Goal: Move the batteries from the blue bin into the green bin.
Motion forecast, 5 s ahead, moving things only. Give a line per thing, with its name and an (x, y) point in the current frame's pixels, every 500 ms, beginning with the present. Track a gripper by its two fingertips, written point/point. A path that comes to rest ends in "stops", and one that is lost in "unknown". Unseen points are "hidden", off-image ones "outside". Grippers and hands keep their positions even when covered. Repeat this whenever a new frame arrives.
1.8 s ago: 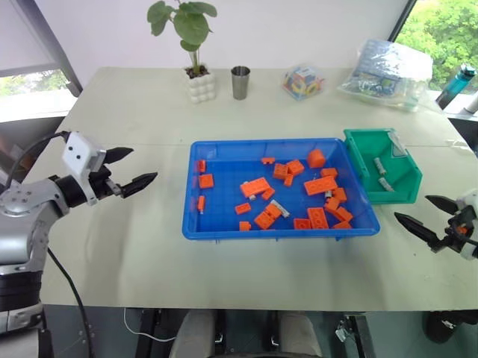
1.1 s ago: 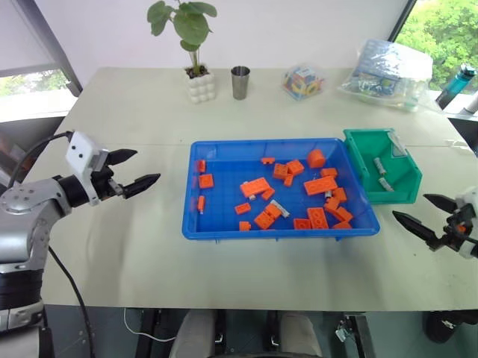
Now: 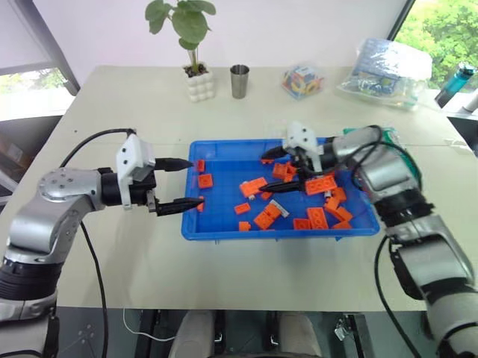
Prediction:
grey battery: (249, 191) (244, 191) (243, 187) (244, 187) (243, 187) (243, 187) (243, 187) (242, 186) (267, 147) hidden hidden
long orange brick: (254, 187) (249, 186) (246, 183) (225, 199) (217, 206) (217, 206) (217, 206) (217, 206) (220, 205) stops
small orange brick: (267, 193) (263, 192) (296, 198) (297, 198) (297, 198) (297, 198) (296, 198) (296, 198) (300, 199) stops
left gripper: (194, 165)/(205, 200) (200, 169)/(212, 204) (200, 162)/(214, 198) (204, 161)/(218, 197) (206, 158)/(220, 194) (204, 158)/(218, 195) (203, 157)/(217, 194) (205, 151)/(218, 189) (210, 151)/(225, 187) (212, 156)/(225, 192) (214, 161)/(226, 198)
right gripper: (261, 157)/(258, 189) (249, 176)/(251, 203) (250, 175)/(249, 192) (227, 175)/(228, 202) (221, 176)/(225, 206) (229, 169)/(233, 199) (239, 170)/(244, 198) (238, 176)/(243, 196) (268, 136)/(265, 158) (281, 153)/(275, 179) (295, 170)/(285, 199)

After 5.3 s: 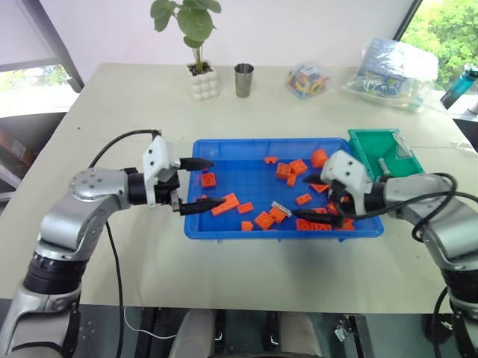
grey battery: (282, 209) (282, 209) (283, 205) (288, 188) hidden hidden hidden hidden hidden hidden hidden
long orange brick: (325, 181) (325, 181) (325, 181) (325, 181) (326, 181) (326, 181) (327, 181) (323, 181) (315, 179) (310, 179) (309, 179)
square orange brick: (264, 220) (264, 220) (262, 221) (253, 225) stops
square orange brick: (277, 214) (276, 213) (273, 214) (268, 222) stops
small orange brick: (247, 226) (247, 226) (245, 226) (237, 225) stops
left gripper: (215, 164)/(226, 201) (215, 171)/(225, 208) (215, 171)/(226, 208) (218, 169)/(231, 203) (218, 169)/(233, 200) (218, 169)/(235, 198) (217, 170)/(237, 199) (219, 164)/(238, 195) (220, 161)/(239, 192) (221, 161)/(240, 192) (223, 161)/(243, 193)
right gripper: (302, 180)/(291, 212) (290, 194)/(285, 218) (282, 199)/(282, 213) (296, 182)/(291, 191) (325, 167)/(311, 182) (355, 152)/(331, 172) (344, 177)/(323, 192) (325, 188)/(315, 201) (311, 183)/(305, 196) (316, 184)/(316, 193) (323, 177)/(310, 187)

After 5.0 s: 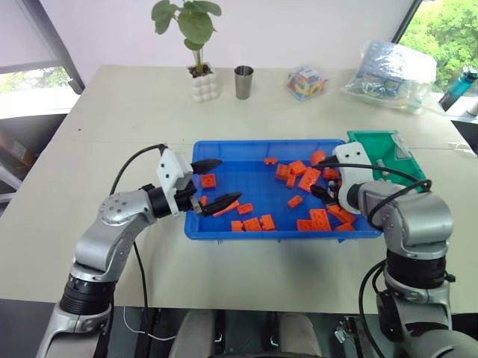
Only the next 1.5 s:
grey battery: (331, 189) (327, 189) (335, 170) (346, 148)
square orange brick: (282, 172) (284, 173) (277, 172) (269, 171)
square orange brick: (297, 168) (299, 169) (294, 166) (288, 163)
left gripper: (223, 161)/(243, 193) (223, 163)/(244, 194) (216, 164)/(236, 195) (206, 166)/(225, 195)
right gripper: (323, 177)/(310, 187) (323, 177)/(309, 190) (338, 162)/(324, 175) (356, 142)/(343, 155)

